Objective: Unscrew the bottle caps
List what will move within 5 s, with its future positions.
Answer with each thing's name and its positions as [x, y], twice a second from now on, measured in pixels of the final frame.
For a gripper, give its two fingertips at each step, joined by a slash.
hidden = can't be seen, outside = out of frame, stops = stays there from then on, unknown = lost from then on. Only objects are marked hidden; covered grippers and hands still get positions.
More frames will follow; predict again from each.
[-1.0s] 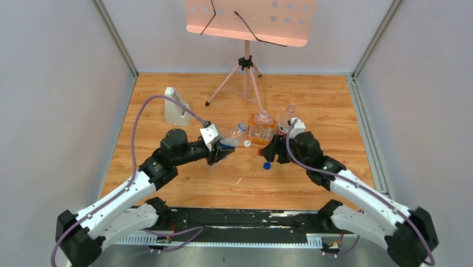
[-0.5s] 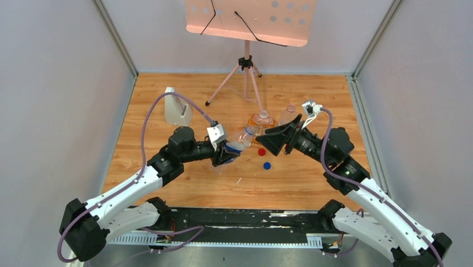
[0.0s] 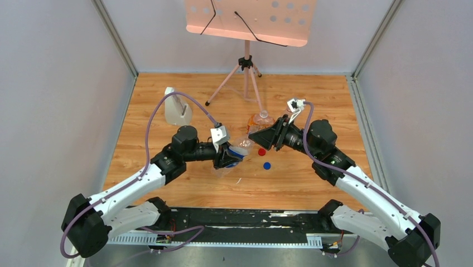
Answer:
clear plastic bottle with blue Pepsi label: [235, 154] [238, 156] [262, 148] [277, 142] stops
robot's left gripper: [241, 153]/[242, 159] [240, 147]/[244, 164] [230, 136]/[241, 155] [220, 130]/[235, 146] [217, 129]/[233, 145] [216, 129]/[232, 144] [216, 130]/[232, 145] [216, 130]/[231, 145] [216, 131]/[231, 146] [216, 131]/[232, 146] [206, 127]/[225, 138]
robot's right gripper: [249, 135]/[254, 133] [252, 136]/[255, 134] [273, 134]/[278, 132] [287, 126]/[294, 125] [286, 127]/[293, 126] [285, 128]/[291, 127] [283, 127]/[291, 126] [279, 128]/[290, 126] [278, 131]/[291, 128] [275, 134]/[288, 131] [287, 123]/[307, 120]

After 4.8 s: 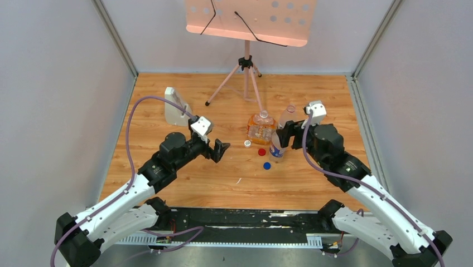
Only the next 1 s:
robot's left gripper: [212, 129]/[229, 143] [192, 124]/[213, 131] [170, 122]/[191, 122]
robot's right gripper: [278, 130]/[295, 126] [302, 110]/[327, 113] [324, 105]/[347, 115]

